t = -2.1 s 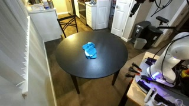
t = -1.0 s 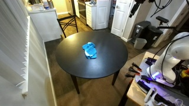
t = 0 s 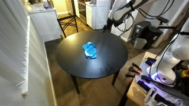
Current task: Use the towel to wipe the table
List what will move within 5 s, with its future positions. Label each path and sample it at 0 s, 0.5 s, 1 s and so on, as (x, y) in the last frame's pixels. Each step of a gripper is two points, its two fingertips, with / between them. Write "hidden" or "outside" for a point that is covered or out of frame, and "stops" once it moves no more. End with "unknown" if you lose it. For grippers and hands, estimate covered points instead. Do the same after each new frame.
gripper: (108, 30)/(104, 32) (104, 34)/(100, 36) (104, 33)/(100, 36) (98, 39)/(94, 42) (94, 41)/(91, 45) (93, 42)/(89, 46) (92, 46)/(88, 49) (91, 48)/(89, 51) (90, 49)/(90, 50) stops

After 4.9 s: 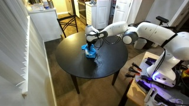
blue towel: (89, 51) (95, 47) (101, 43) (97, 45) (89, 52) (87, 56) (92, 53) (99, 49) (96, 49) (92, 50) (89, 51)
gripper: (90, 49)/(89, 50) (94, 47)/(93, 47) (102, 42)/(101, 42) (98, 44)/(98, 44) (89, 51)/(88, 52) (86, 54)/(86, 55) (93, 51)/(92, 51) (100, 47)/(100, 48) (105, 45)/(104, 46) (98, 46)/(97, 46) (90, 50)/(90, 50)

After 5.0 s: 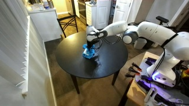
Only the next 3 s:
blue towel: (89, 51) (92, 51) (99, 50) (103, 50) stops
gripper: (90, 50)/(90, 50) (94, 49)/(93, 50) (101, 48)/(100, 49) (105, 48)/(103, 50) (106, 46)/(102, 48) stops

